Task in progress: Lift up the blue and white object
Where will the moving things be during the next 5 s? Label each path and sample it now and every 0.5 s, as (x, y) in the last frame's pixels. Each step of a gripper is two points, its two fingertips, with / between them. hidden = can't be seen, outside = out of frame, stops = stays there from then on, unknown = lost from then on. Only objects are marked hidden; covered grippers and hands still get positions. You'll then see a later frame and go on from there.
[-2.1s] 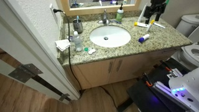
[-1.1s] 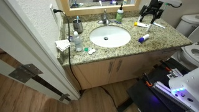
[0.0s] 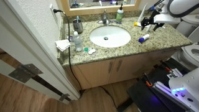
gripper: (153, 29)/(142, 29) (148, 29)/(138, 26) (152, 28)/(142, 25) (154, 30)/(143, 28) (152, 34)/(142, 31) (150, 36)/(140, 33) (149, 38)/(140, 34) (149, 41)/(140, 36) (146, 42)/(138, 38) (145, 41)/(140, 38) (143, 39)/(140, 37)

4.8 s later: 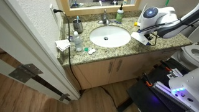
white bottle with blue cap: hidden hidden (138, 36) (128, 35) (129, 34) (134, 31) (140, 25) (138, 26) (137, 32) (137, 31) (139, 28)
gripper: (144, 40)/(141, 38) (144, 37)/(141, 35) (137, 39)/(134, 36) (126, 39)/(124, 35) (129, 39)/(126, 36) (132, 33)/(130, 29) (138, 27)/(137, 22) (136, 28)/(135, 23) (136, 35)/(135, 31) (137, 33)/(137, 29) (136, 30)/(137, 27)

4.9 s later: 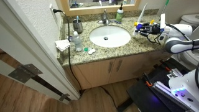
white bottle with blue cap: (137, 30) (144, 23) (148, 19) (148, 21) (141, 24) (139, 26) (140, 25) (140, 25) (139, 25) stops
white tube with yellow cap: (150, 26) (150, 26) (150, 26) (150, 26) (144, 27) (140, 28) (139, 28) (139, 28) (139, 28) stops
gripper: (136, 31)/(136, 27) (141, 24)/(142, 21) (147, 18)/(149, 16) (146, 21)/(148, 19) (140, 23)/(141, 21) (136, 26)/(137, 24) (138, 25)/(139, 23) (138, 25)/(139, 23) (136, 25)/(138, 23) (133, 30)/(136, 27) (133, 28)/(136, 24)

